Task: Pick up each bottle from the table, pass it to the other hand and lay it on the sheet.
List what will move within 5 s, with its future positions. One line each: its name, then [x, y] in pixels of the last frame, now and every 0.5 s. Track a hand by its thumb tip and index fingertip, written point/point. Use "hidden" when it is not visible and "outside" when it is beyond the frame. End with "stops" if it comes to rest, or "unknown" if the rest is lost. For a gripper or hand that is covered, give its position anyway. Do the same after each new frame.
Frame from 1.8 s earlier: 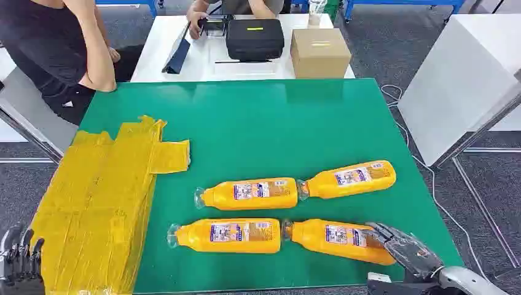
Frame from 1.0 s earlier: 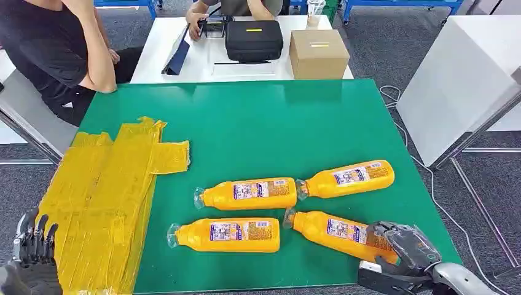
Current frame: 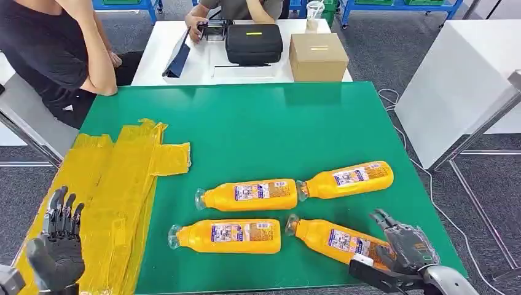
orange detergent bottle: [346, 244] [345, 245] [344, 247] [344, 248] [345, 248] [346, 248] [346, 248] [356, 248] [353, 256] stops
left robot hand: [34, 244]/[81, 205] [45, 238]/[88, 201] [55, 231]/[96, 198] [48, 240]/[87, 205] [37, 247]/[79, 209] [33, 245]/[77, 208] [28, 240]/[74, 205] [29, 240]/[75, 205] [31, 242]/[77, 208] [33, 241]/[79, 207] [36, 238]/[81, 204]
right robot hand: [379, 251]/[370, 214] [368, 261]/[362, 211] [357, 271]/[353, 208] [361, 266]/[357, 200] [352, 270]/[342, 210] [340, 276]/[329, 223] [340, 276]/[331, 233] [345, 277]/[343, 232] [350, 278]/[358, 236] [352, 277]/[365, 243] [353, 277]/[367, 248]

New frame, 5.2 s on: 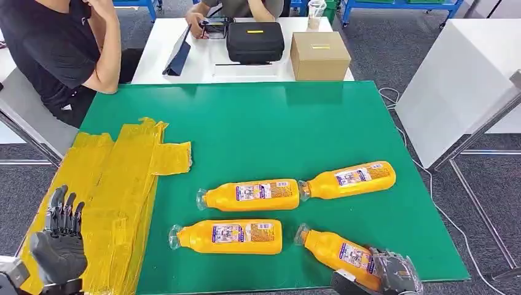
orange detergent bottle: [353, 259] [342, 251] [362, 220] [324, 181] [252, 134] [209, 119] [156, 133] [122, 146] [101, 147] [92, 159] [90, 167]
left robot hand: [37, 237]/[82, 203] [46, 235]/[87, 202] [74, 233]/[83, 203] [119, 214]/[109, 182] [151, 189]/[141, 153] [151, 176]/[143, 142] [149, 166]/[142, 129] [144, 161]/[143, 118] [134, 157]/[132, 114] [127, 167]/[125, 132] [124, 173]/[124, 142]
right robot hand: [353, 277]/[369, 249] [355, 273]/[359, 239] [381, 251]/[379, 199] [344, 210]/[341, 160] [275, 163]/[273, 119] [239, 154]/[235, 106] [193, 167]/[190, 117] [164, 178]/[156, 127] [146, 179]/[137, 127] [138, 188]/[118, 136] [137, 195]/[116, 143]

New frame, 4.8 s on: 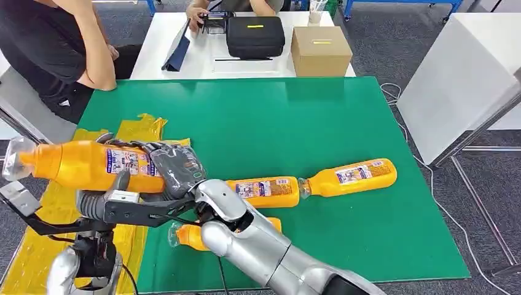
orange detergent bottle: [90, 166] [90, 169] [79, 169] [68, 170] [57, 165] [64, 205] [138, 204] [157, 194] [163, 195] stops
orange detergent bottle: [348, 180] [348, 180] [348, 180] [348, 180] [348, 180] [348, 180] [353, 178] [366, 177] [371, 176] stops
orange detergent bottle: [249, 195] [249, 195] [249, 195] [249, 195] [249, 195] [249, 195] [252, 193] [269, 192] [276, 192] stops
left robot hand: [125, 172]/[124, 140] [124, 175]/[124, 144] [110, 175]/[106, 145] [96, 175]/[88, 146] [86, 176]/[57, 159] [88, 216]/[84, 177] [153, 220]/[156, 187] [170, 215]/[173, 175] [176, 201]/[165, 160] [122, 174]/[97, 139] [46, 213]/[18, 182]
right robot hand: [137, 194]/[116, 142] [137, 196]/[116, 145] [143, 188]/[127, 134] [148, 179]/[137, 123] [194, 153]/[192, 99] [275, 159]/[270, 101] [288, 170]/[284, 112] [285, 172]/[282, 116] [285, 177]/[283, 123] [288, 184]/[296, 128] [316, 205]/[327, 149]
human hand: outside outside outside outside outside outside outside outside outside [140, 106]/[145, 121] [134, 161]/[127, 179]

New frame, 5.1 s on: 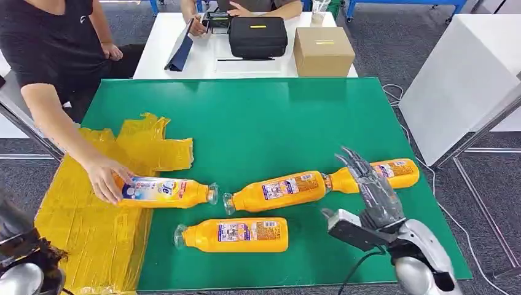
orange detergent bottle: [161, 192] [98, 117] [160, 59] [162, 59] [164, 59] stops
orange detergent bottle: [371, 176] [371, 176] [371, 176] [371, 176] [371, 176] [371, 176] [371, 176] [371, 181] [374, 187] [377, 191] [385, 190]
right robot hand: [324, 211]/[335, 155] [440, 228]/[429, 178] [453, 208]/[449, 158] [423, 187]/[418, 147] [400, 179]/[389, 143] [396, 190]/[377, 150] [404, 192]/[384, 152] [403, 202]/[385, 163] [401, 209]/[389, 172] [403, 212]/[395, 177] [414, 212]/[403, 175]
human hand: [132, 179]/[121, 198] [78, 99]/[91, 128] [156, 76]/[166, 87] outside outside outside outside outside outside outside outside

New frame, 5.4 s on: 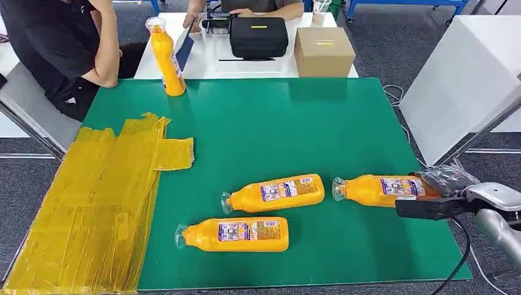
orange detergent bottle: [391, 190] [384, 171] [350, 146] [284, 119] [206, 88] [154, 93] [133, 116] [117, 133] [99, 144] [98, 148] [96, 152]
left robot hand: outside outside [8, 240]/[0, 220] [49, 216]/[40, 190] [118, 178]/[105, 140] [145, 154]/[132, 112] [132, 151]/[119, 101] [125, 152]/[114, 97] [133, 154]/[123, 103] [132, 156]/[126, 114] [132, 158]/[128, 124]
right robot hand: [423, 212]/[409, 174] [419, 196]/[409, 146] [375, 176]/[379, 118] [309, 154]/[317, 102] [241, 127]/[244, 84] [199, 133]/[198, 91] [183, 152]/[181, 109] [170, 164]/[166, 121] [159, 171]/[152, 125] [156, 175]/[146, 129] [154, 179]/[140, 132]
human hand: outside outside outside outside outside outside outside [113, 39]/[126, 24] [113, 51]/[129, 34] outside outside

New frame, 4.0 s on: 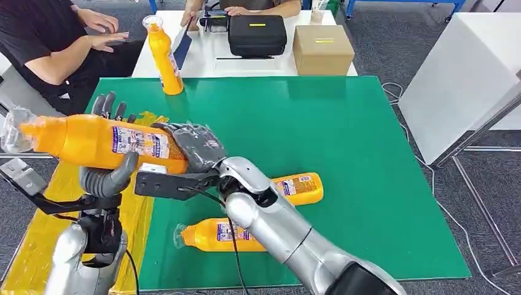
orange detergent bottle: [99, 144] [98, 148] [96, 152] [94, 154] [81, 151] [63, 160] [91, 166] [137, 176] [163, 186] [148, 184] [141, 178]
left robot hand: [133, 154]/[123, 103] [132, 156]/[126, 114] [132, 158]/[128, 124] [128, 158]/[129, 131] [110, 153]/[115, 127] [93, 160]/[90, 134] [112, 175]/[101, 143] [152, 191]/[143, 155] [173, 204]/[175, 168] [164, 201]/[162, 166] [158, 195]/[149, 159]
right robot hand: [159, 171]/[152, 125] [156, 175]/[146, 129] [154, 179]/[140, 132] [156, 183]/[142, 134] [167, 178]/[164, 130] [185, 161]/[184, 115] [233, 149]/[227, 100] [261, 141]/[247, 90] [257, 137]/[239, 86] [251, 144]/[234, 93] [250, 153]/[232, 102]

